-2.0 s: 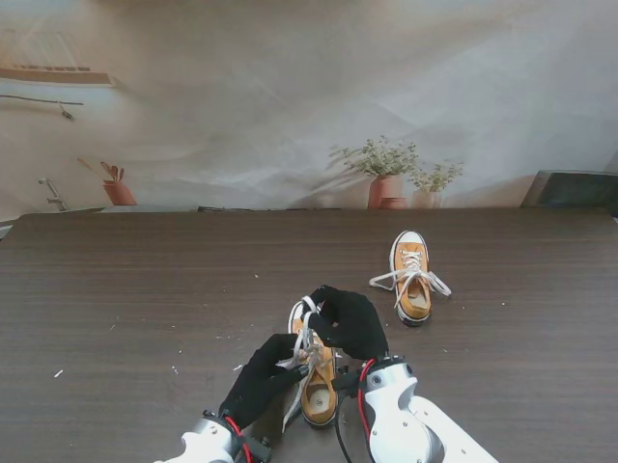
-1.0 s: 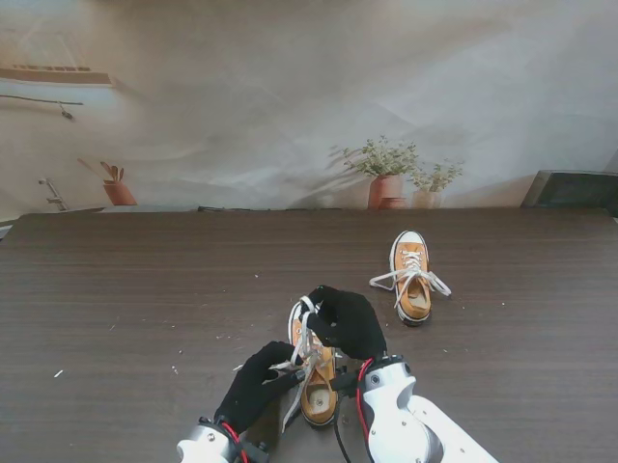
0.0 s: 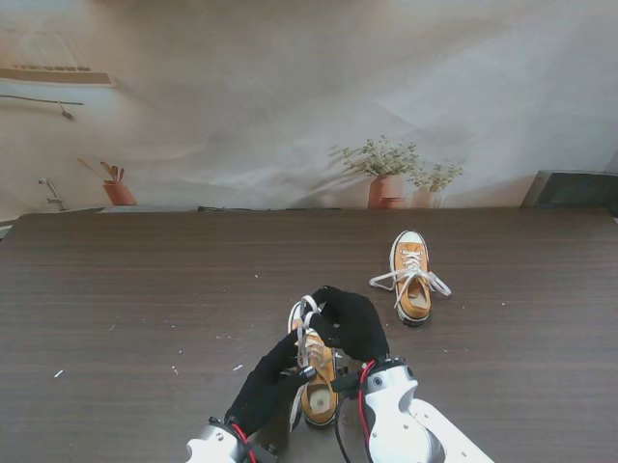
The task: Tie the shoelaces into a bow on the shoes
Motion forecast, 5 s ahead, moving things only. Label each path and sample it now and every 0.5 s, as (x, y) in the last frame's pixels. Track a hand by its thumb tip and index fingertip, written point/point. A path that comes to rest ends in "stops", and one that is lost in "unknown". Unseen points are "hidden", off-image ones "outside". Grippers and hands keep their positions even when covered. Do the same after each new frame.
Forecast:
white shoelace: (306, 349) (304, 347) (303, 335) (302, 339) stops
left robot hand: (313, 371)/(301, 331) (312, 362)/(298, 323) (301, 340)/(287, 305) (287, 332)/(288, 310) (284, 327)/(282, 317) (287, 322)/(288, 317) (277, 321)/(281, 317) (270, 320)/(274, 318) (265, 321)/(269, 319) (263, 322)/(265, 318) (264, 321)/(263, 314)
right robot hand: (311, 319)/(307, 304) (304, 327)/(306, 309) (304, 331)/(309, 312) (302, 333)/(308, 313) (304, 333)/(309, 314) (318, 330)/(315, 314) (321, 333)/(319, 318) (323, 335)/(323, 320) stops

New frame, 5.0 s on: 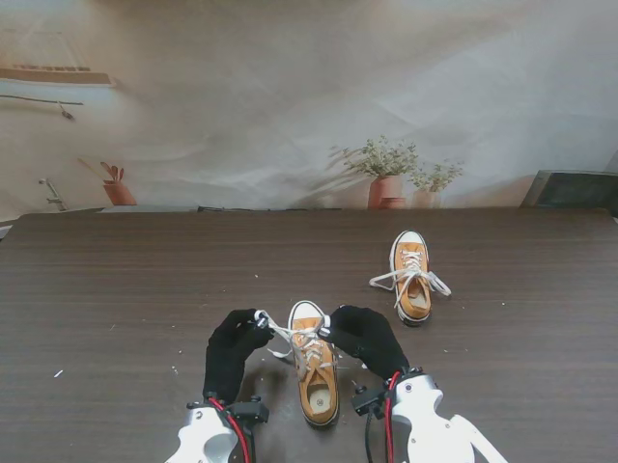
left robot hand: (264, 321)/(263, 314) (261, 324)/(256, 315) (255, 325)/(248, 316) (245, 326)/(239, 317) (242, 330)/(235, 321) (242, 337)/(235, 328) (242, 344)/(235, 335) (242, 347)/(235, 338) (244, 345)/(237, 336) (238, 337)/(232, 329) (229, 326)/(225, 317)
right robot hand: (322, 332)/(325, 321) (327, 329)/(330, 319) (338, 324)/(342, 316) (355, 320)/(361, 315) (360, 325)/(364, 319) (354, 333)/(349, 326) (347, 341)/(334, 334) (343, 345)/(327, 337) (344, 343)/(331, 336) (352, 340)/(341, 333) (376, 341)/(365, 332)

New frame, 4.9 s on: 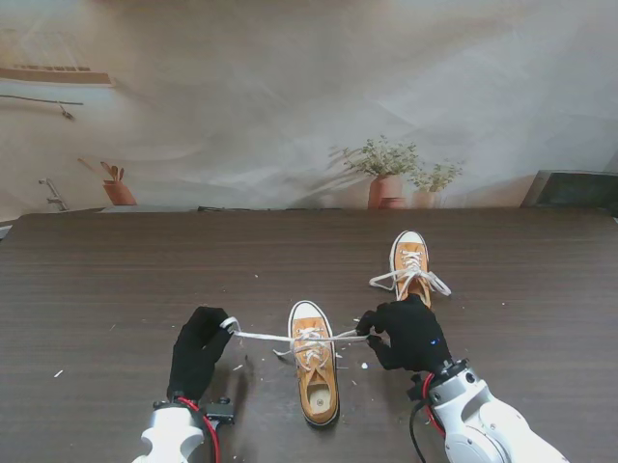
white shoelace: (304, 341) (307, 344) (310, 350) (309, 351) (309, 356) (309, 356) (308, 355) (308, 353) stops
left robot hand: (234, 326)/(228, 317) (210, 326)/(210, 317) (195, 325)/(196, 316) (195, 325)/(189, 304) (185, 334)/(165, 293) (208, 376)/(210, 334) (234, 390)/(237, 348) (247, 397)/(248, 356) (250, 398)/(251, 360) (268, 391)/(265, 357) (284, 373)/(282, 339)
right robot hand: (371, 340)/(359, 331) (399, 349)/(389, 340) (423, 353)/(414, 344) (423, 363)/(417, 344) (428, 374)/(427, 324) (373, 381)/(367, 343) (350, 379)/(348, 350) (339, 374)/(339, 351) (338, 360)/(341, 345) (341, 355)/(345, 345) (344, 359)/(350, 348)

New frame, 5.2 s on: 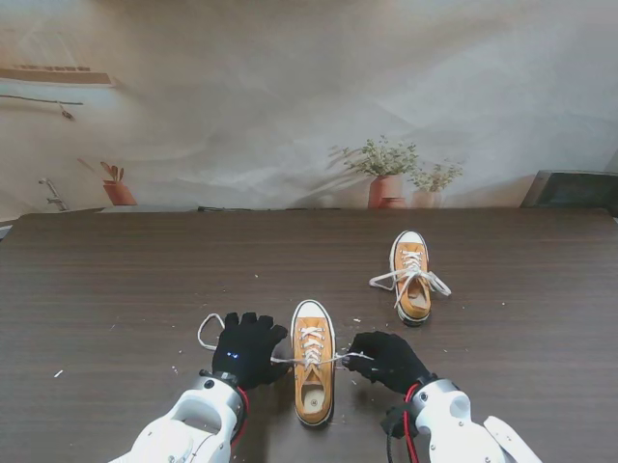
left robot hand: (289, 366)/(287, 331) (288, 365)/(291, 338) (289, 358)/(292, 335) (290, 351)/(286, 333) (290, 340)/(279, 328) (276, 344)/(264, 333) (271, 351)/(258, 339) (270, 351)/(258, 340) (271, 350)/(259, 339) (275, 353)/(267, 337) (296, 360)/(296, 337)
right robot hand: (345, 362)/(351, 350) (347, 361)/(352, 351) (343, 364)/(349, 353) (340, 366)/(346, 355) (339, 368)/(345, 357) (351, 362)/(354, 350) (363, 356)/(357, 337) (370, 383)/(360, 376) (381, 377)/(370, 365) (380, 367)/(362, 341) (370, 363)/(348, 328)

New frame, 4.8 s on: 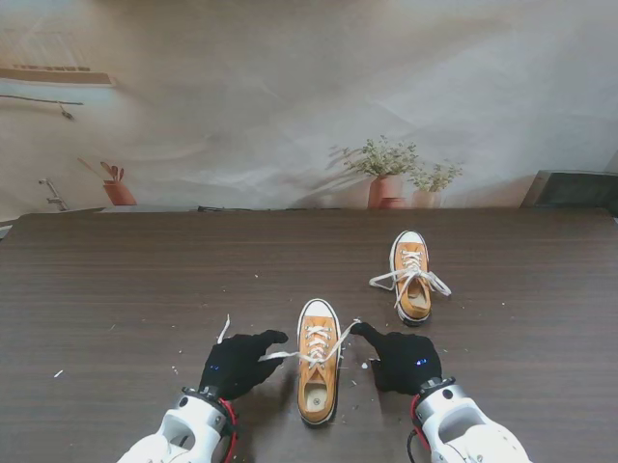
left robot hand: (284, 358)/(287, 339) (320, 364)/(315, 333) (329, 360)/(322, 329) (338, 363)/(329, 337) (336, 371)/(325, 347) (337, 375)/(327, 352) (337, 376)/(328, 354) (319, 366)/(310, 346) (286, 344)/(275, 329) (249, 334)/(235, 317) (274, 382)/(267, 358)
right robot hand: (374, 364)/(352, 328) (363, 362)/(340, 327) (356, 361)/(329, 329) (351, 355)/(329, 327) (346, 333)/(332, 305) (329, 328)/(324, 298) (313, 328)/(317, 300) (312, 326)/(319, 302) (315, 323)/(323, 304) (319, 325)/(326, 304) (323, 324)/(330, 304)

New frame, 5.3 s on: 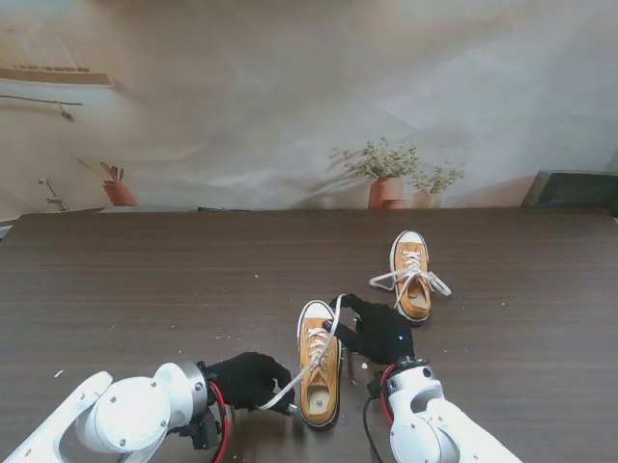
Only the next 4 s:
orange canvas sneaker: (319, 364) (319, 364) (316, 362) (313, 360) (310, 357) (304, 355) (299, 353) stops
white shoelace: (311, 356) (311, 350) (311, 346) (312, 342) (312, 338) (309, 337) stops
left robot hand: (294, 410)/(290, 383) (314, 367)/(304, 354) (316, 354)/(307, 337) (313, 350)/(308, 324) (309, 348)/(308, 313) (302, 352)/(307, 309) (301, 355)/(308, 309) (305, 361)/(313, 311) (307, 364)/(315, 312)
right robot hand: (324, 324)/(332, 304) (322, 326)/(328, 305) (319, 327)/(326, 309) (318, 329)/(324, 313) (316, 332)/(322, 317) (310, 340)/(318, 319) (307, 345)/(314, 321) (307, 350)/(312, 327) (304, 352)/(311, 335)

